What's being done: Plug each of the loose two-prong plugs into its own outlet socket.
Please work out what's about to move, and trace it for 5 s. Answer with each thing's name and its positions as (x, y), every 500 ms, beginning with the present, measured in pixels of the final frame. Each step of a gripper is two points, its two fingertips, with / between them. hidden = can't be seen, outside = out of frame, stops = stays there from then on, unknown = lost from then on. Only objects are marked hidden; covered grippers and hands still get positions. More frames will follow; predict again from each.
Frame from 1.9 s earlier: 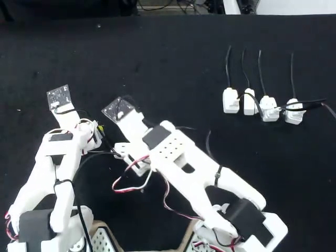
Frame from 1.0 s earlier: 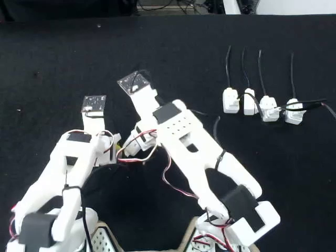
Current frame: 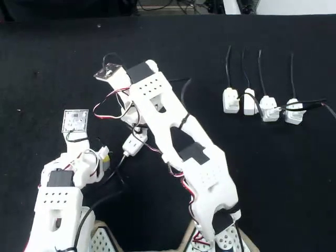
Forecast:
white two-prong plug with black cord: (140, 129) (140, 129) (141, 130) (140, 129) (138, 128) (137, 128) (138, 129) (142, 132) (139, 130) (134, 126) (135, 128)
right gripper: (136, 133)/(145, 124) (136, 133)/(146, 125) (136, 134)/(146, 125) (135, 133)/(145, 124) (134, 132)/(144, 123) (133, 131)/(143, 123) (134, 132)/(144, 124) (137, 135)/(147, 127) (134, 133)/(144, 125) (129, 129)/(139, 121) (130, 131)/(140, 123)

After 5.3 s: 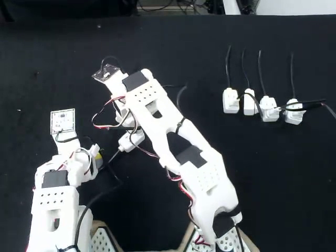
white two-prong plug with black cord: (135, 129) (133, 127) (133, 127) (139, 134) (155, 142) (165, 152) (167, 161) (169, 164) (176, 157) (180, 146) (163, 144)
left gripper: (101, 161)/(97, 162) (101, 161)/(97, 162) (101, 161)/(97, 162) (101, 161)/(97, 162) (101, 161)/(97, 162) (101, 161)/(97, 162) (101, 161)/(97, 162) (101, 161)/(97, 162) (101, 151)/(96, 153) (104, 133)/(93, 138) (114, 116)/(89, 125)
right gripper: (130, 131)/(140, 123) (129, 130)/(139, 122) (128, 130)/(138, 122) (134, 136)/(144, 128) (150, 145)/(160, 138) (160, 155)/(171, 147) (162, 163)/(173, 156) (163, 167)/(174, 160) (170, 159)/(182, 153) (174, 148)/(187, 142) (156, 149)/(167, 142)

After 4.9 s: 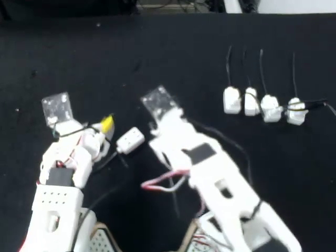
left gripper: (112, 115)/(88, 124) (119, 121)/(97, 129) (127, 127)/(106, 134) (132, 132)/(113, 138) (131, 132)/(111, 138) (131, 135)/(113, 140) (133, 144)/(119, 144) (131, 147)/(121, 146) (130, 139)/(122, 143) (130, 137)/(122, 142) (129, 136)/(119, 142)
right gripper: (157, 148)/(169, 140) (151, 157)/(160, 148) (145, 166)/(152, 156) (140, 174)/(146, 163) (140, 174)/(147, 163) (140, 174)/(147, 163) (140, 172)/(146, 161) (141, 170)/(147, 159) (140, 169)/(147, 158) (139, 167)/(147, 157) (138, 165)/(147, 155)

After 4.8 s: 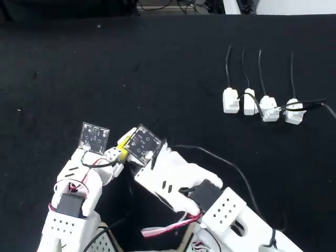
white outlet socket with black cord: (130, 140) (130, 140) (130, 140) (130, 140) (134, 145) (140, 158) (144, 166) (144, 166) (152, 163) (156, 161) (156, 164)
left gripper: (130, 137)/(122, 142) (128, 135)/(116, 142) (103, 123)/(77, 127) (120, 122)/(100, 128) (138, 129)/(123, 135) (145, 143)/(133, 147) (136, 155)/(123, 158) (124, 164)/(108, 167) (155, 173)/(142, 176) (150, 162)/(135, 165) (113, 151)/(99, 156)
right gripper: (138, 166)/(146, 156) (139, 162)/(148, 153) (148, 145)/(159, 137) (162, 144)/(174, 138) (174, 143)/(186, 138) (177, 143)/(190, 138) (177, 144)/(190, 139) (176, 145)/(188, 141) (184, 142)/(197, 138) (185, 143)/(197, 139) (171, 153)/(183, 147)

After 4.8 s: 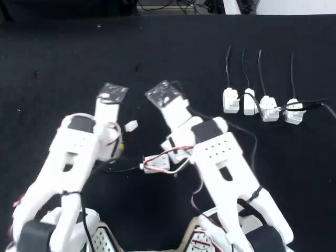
white two-prong plug with black cord: hidden hidden (166, 151) (165, 152) (165, 154) (166, 156) (166, 156) (163, 156) (160, 155) (162, 156) (163, 156)
left gripper: (121, 152)/(104, 157) (102, 149)/(92, 153) (90, 146)/(85, 150) stops
right gripper: (174, 153)/(186, 147) (166, 153)/(178, 147) (160, 153)/(172, 148) (159, 153)/(171, 148) (159, 155)/(171, 151) (160, 157)/(173, 153) (160, 157)/(172, 153) (157, 156)/(169, 153) (154, 156)/(166, 152) (156, 157)/(168, 153) (157, 157)/(169, 153)

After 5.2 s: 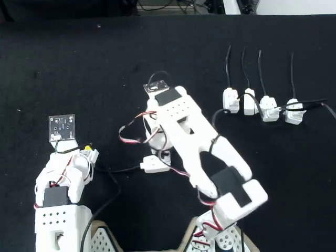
white two-prong plug with black cord: (163, 156) (163, 155) (163, 153) (165, 154) (164, 154) (163, 153) (163, 152) (162, 154) (160, 159) (159, 160) (157, 162)
left gripper: (90, 145)/(85, 149) (90, 145)/(85, 149) (90, 145)/(85, 149) (90, 145)/(85, 149) (90, 145)/(85, 149) (90, 145)/(85, 149) (90, 145)/(85, 149) (90, 145)/(85, 149) (90, 145)/(85, 149) (81, 145)/(76, 149) (71, 145)/(66, 149)
right gripper: (158, 156)/(170, 153) (157, 155)/(169, 152) (157, 154)/(170, 150) (159, 155)/(171, 151) (158, 154)/(170, 151) (158, 153)/(170, 150) (157, 152)/(169, 149) (156, 155)/(168, 151) (154, 159)/(166, 155) (154, 162)/(163, 156) (155, 165)/(160, 156)

